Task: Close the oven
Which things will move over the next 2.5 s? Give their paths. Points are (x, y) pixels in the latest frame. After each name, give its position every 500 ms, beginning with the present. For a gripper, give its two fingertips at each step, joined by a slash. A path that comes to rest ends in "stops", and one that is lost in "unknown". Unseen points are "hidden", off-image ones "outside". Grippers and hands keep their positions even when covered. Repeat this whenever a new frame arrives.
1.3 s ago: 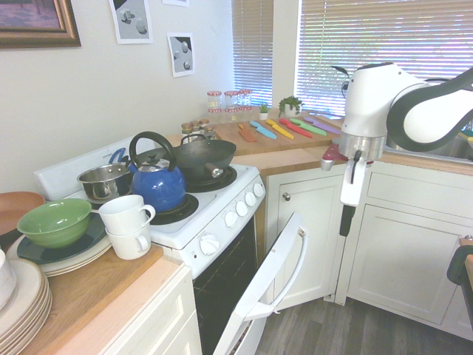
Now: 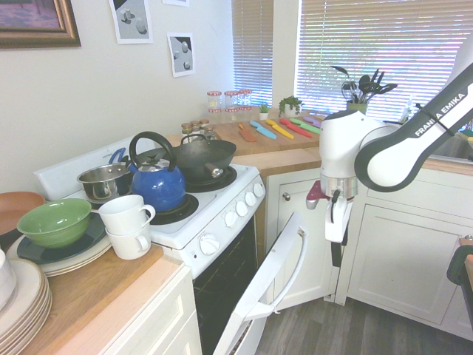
white oven door: (261, 294) (261, 294) (261, 294) (256, 296) (252, 298) (248, 300)
robot gripper: (336, 266)/(344, 245) (336, 278)/(342, 256) (319, 288)/(325, 266) (299, 289)/(307, 268) (279, 289)/(290, 269) (259, 290)/(272, 271)

